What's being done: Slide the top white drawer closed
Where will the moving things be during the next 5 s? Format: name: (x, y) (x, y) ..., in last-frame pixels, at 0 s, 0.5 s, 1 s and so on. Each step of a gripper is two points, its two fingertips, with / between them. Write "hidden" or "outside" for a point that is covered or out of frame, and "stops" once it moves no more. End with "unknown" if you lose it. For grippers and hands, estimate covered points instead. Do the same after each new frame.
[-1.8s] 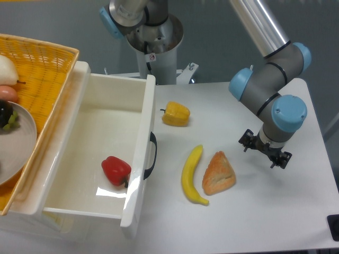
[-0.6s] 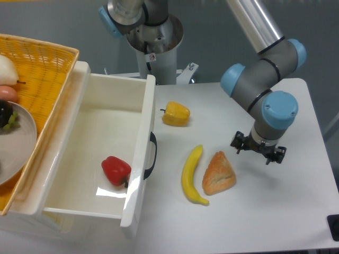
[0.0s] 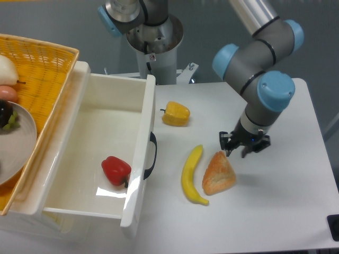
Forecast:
white drawer with black handle: (102, 152) (102, 152) (102, 152) (102, 152) (102, 152) (102, 152) (99, 152) (94, 151) (87, 150) (82, 149) (76, 149)
red bell pepper: (116, 171) (116, 171) (116, 171) (116, 171) (116, 171) (116, 171) (113, 170) (109, 169) (101, 168) (95, 168) (89, 168)
gripper: (245, 154)/(228, 153) (206, 152)/(202, 152) (187, 156)/(185, 155) (174, 159)/(174, 159) (166, 159)/(166, 159) (158, 160)/(158, 160) (153, 159)/(152, 159) (148, 157)/(147, 157) (140, 154)/(139, 154) (134, 155)/(133, 154) (129, 155)/(127, 154)

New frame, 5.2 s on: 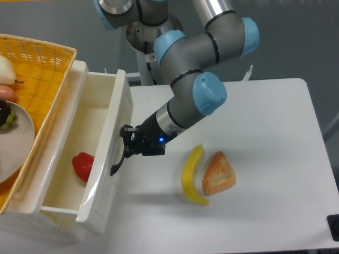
white drawer with black handle: (74, 149) (67, 149) (61, 149) (54, 149) (48, 149) (44, 148) (40, 148) stops
red bell pepper: (86, 168) (79, 167) (73, 166) (66, 166) hidden hidden hidden hidden hidden hidden hidden
gripper: (127, 155)/(125, 154) (118, 154)/(117, 154) (113, 154)/(112, 153) (103, 155)/(102, 155) (96, 155)/(95, 155) (92, 153)/(91, 153) (88, 153)/(86, 152) (93, 155)/(89, 153) (149, 158)/(137, 154) (218, 150)/(196, 147) (263, 146)/(232, 140)

